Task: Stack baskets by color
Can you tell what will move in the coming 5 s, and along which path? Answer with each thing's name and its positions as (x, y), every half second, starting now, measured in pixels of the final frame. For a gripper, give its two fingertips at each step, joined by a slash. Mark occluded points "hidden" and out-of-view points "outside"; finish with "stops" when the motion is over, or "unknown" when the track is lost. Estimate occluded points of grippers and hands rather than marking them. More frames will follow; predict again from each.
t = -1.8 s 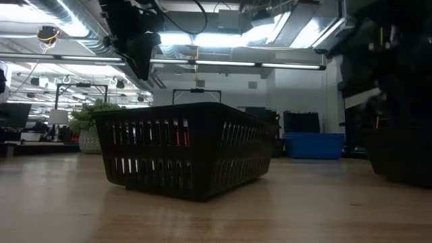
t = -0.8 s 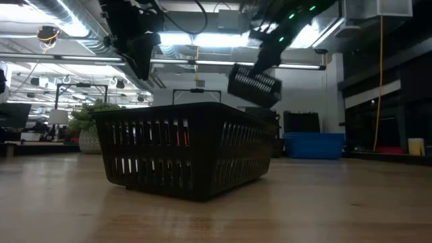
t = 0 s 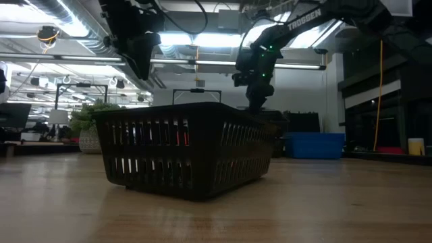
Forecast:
black slotted basket: (263, 124) (261, 132) (260, 139) (260, 143) stops
black slotted basket: (185, 150) (185, 150) (185, 150) (185, 150) (185, 150) (185, 150) (185, 150) (185, 150) (197, 142) (250, 102) (266, 71)
robot's left gripper: (144, 77)/(148, 79) (144, 78)/(148, 79) (144, 78)/(148, 79) (144, 78)/(148, 79) (136, 79)/(139, 81) (110, 66)/(112, 68) (100, 71)/(101, 71) stops
robot's right gripper: (252, 121)/(252, 121) (250, 121)/(250, 121) (253, 122)/(252, 122) (258, 107)/(256, 113) (271, 42)/(259, 56) (264, 89)/(250, 100) (249, 96)/(232, 101) (252, 99)/(233, 103) (248, 172)/(233, 168) (276, 103)/(276, 103) (267, 85)/(267, 85)

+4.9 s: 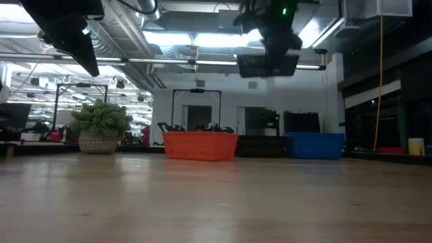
black slotted basket: (267, 65) (263, 91) (258, 116) (259, 126) (260, 136) (261, 144) stops
orange slotted basket: (200, 146) (200, 146) (200, 146) (200, 146) (200, 146) (200, 146) (200, 146) (203, 138) (208, 108) (196, 116) (198, 131)
robot's left gripper: (99, 73)/(100, 74) (102, 71)/(103, 72) (103, 69)/(105, 70) (103, 70)/(105, 70) (108, 68)/(109, 68) (175, 79)/(174, 77) (194, 122)/(186, 124) (193, 148)/(188, 152) (212, 101)/(212, 101) (196, 118)/(196, 118) (203, 125)/(202, 126)
robot's right gripper: (271, 76)/(271, 75) (257, 119)/(257, 119) (256, 125)/(256, 125) (258, 126)/(259, 124) (242, 116)/(242, 117) (329, 116)/(329, 116) (358, 125)/(359, 126) (352, 119)/(353, 121) (356, 118)/(356, 119) (359, 117)/(359, 119) (359, 117)/(359, 119)

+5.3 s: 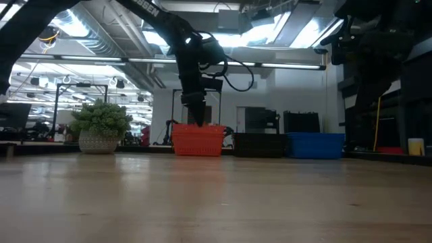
robot's left gripper: (203, 124)/(202, 126) (215, 104)/(216, 105) (180, 101)/(180, 102) (146, 79)/(145, 77) (126, 88)/(123, 83) (117, 80)/(113, 75) (117, 73)/(113, 68) stops
robot's right gripper: (359, 117)/(359, 119) (357, 118)/(357, 119) (378, 124)/(378, 125) (400, 94)/(398, 97) (383, 76)/(379, 81) (380, 55)/(375, 60) (386, 33)/(379, 38) (382, 39)/(375, 43) (356, 53)/(352, 55) (377, 50)/(369, 53) (379, 51)/(371, 54)

